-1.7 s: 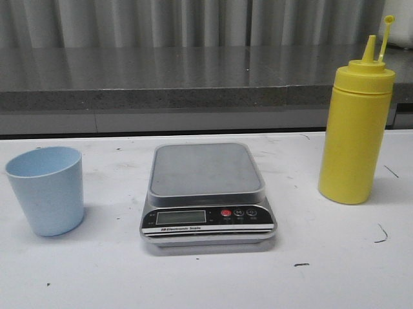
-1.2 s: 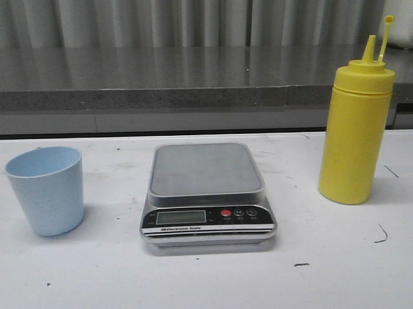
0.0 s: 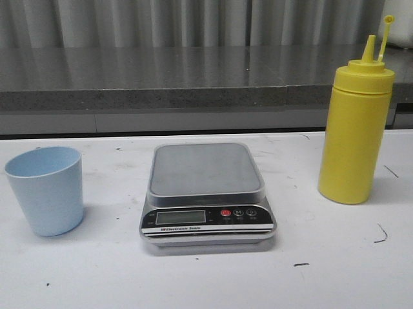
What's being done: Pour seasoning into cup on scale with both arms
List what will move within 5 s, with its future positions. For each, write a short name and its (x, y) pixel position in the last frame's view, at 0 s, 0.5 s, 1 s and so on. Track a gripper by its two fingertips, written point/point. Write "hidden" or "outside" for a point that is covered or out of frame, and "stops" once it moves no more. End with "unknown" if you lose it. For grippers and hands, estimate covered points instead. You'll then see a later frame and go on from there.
light blue cup: (48, 190) (48, 190) (48, 190) (48, 190) (48, 190) (50, 183) (68, 157) (126, 108) (158, 120) (190, 132) (203, 136)
robot's left gripper: outside outside outside outside (53, 138)/(92, 153) (69, 194)/(88, 204) (87, 152)/(88, 153) (170, 113)/(171, 113) (217, 132)/(218, 133) (218, 128)/(230, 132) (199, 114)/(234, 126)

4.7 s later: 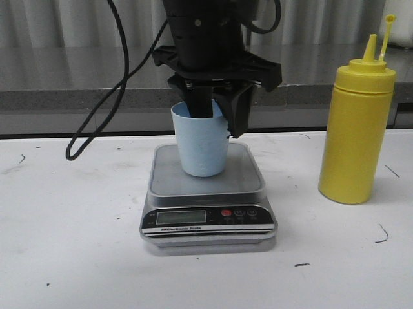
robot's left gripper: (211, 126)/(237, 135) (204, 98)/(228, 105) (209, 72)/(209, 72) (59, 56)/(59, 56) outside stops
robot's right gripper: outside outside outside outside outside outside outside (390, 110)/outside (361, 164)/outside (328, 162)/(380, 160) (314, 160)/(362, 160)

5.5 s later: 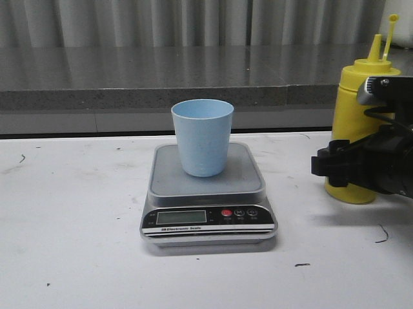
yellow squeeze bottle: (362, 127) (344, 81) (314, 71) (306, 66) (305, 61) (321, 66) (342, 74) (350, 90) (348, 118) (348, 121) (350, 123)
robot's right gripper: (322, 163)/(362, 162) (326, 122)/(361, 96) (309, 108)/(328, 72) (294, 92)/(302, 53) (297, 94)/(312, 56) (301, 118)/(333, 94) (305, 112)/(347, 113) (316, 118)/(359, 117) (315, 154)/(356, 152) (314, 158)/(355, 156) (311, 160)/(356, 158)

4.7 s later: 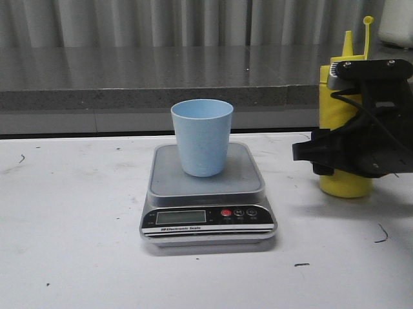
yellow squeeze bottle: (347, 123) (352, 124) (354, 126) (357, 128) (359, 128) stops
robot's right gripper: (313, 159)/(355, 157) (309, 161)/(358, 159) (318, 165)/(368, 163) (318, 144)/(370, 143) (320, 136)/(372, 136) (350, 136)/(407, 134) (388, 73)/(412, 74) outside stops

